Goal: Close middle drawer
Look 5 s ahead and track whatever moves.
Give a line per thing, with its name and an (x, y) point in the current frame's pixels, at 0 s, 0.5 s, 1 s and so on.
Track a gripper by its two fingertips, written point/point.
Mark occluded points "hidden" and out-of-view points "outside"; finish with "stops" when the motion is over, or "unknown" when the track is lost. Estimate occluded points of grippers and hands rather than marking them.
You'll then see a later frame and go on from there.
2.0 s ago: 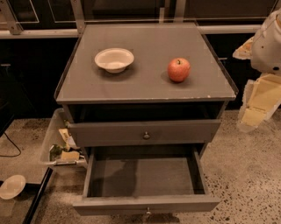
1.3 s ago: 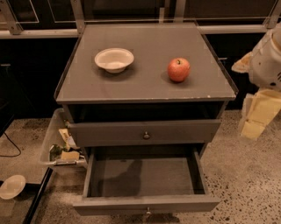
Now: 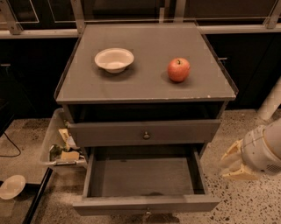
gripper: (220, 161)/(222, 176) (218, 164)/(219, 177) (216, 168)/(216, 178) (205, 179)/(206, 186) (195, 190)/(196, 194) (190, 195)/(191, 199) (186, 200)/(186, 204) (182, 203)/(183, 207) (179, 206)/(180, 210) (177, 208)/(177, 212) (176, 208)/(177, 212)

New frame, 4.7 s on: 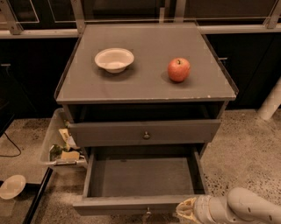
gray drawer with metal knob: (146, 180) (146, 180) (146, 179) (145, 176) (145, 168) (145, 166) (144, 163) (144, 161) (144, 161) (144, 157) (144, 155)
gripper: (176, 208)/(177, 212) (176, 208)/(177, 212) (176, 206)/(176, 217) (176, 199)/(175, 218) (175, 185)/(173, 209) (172, 181)/(172, 187) (173, 178)/(173, 181) (174, 177)/(174, 180) (173, 178)/(174, 181) (174, 160)/(176, 193) (177, 155)/(180, 200)

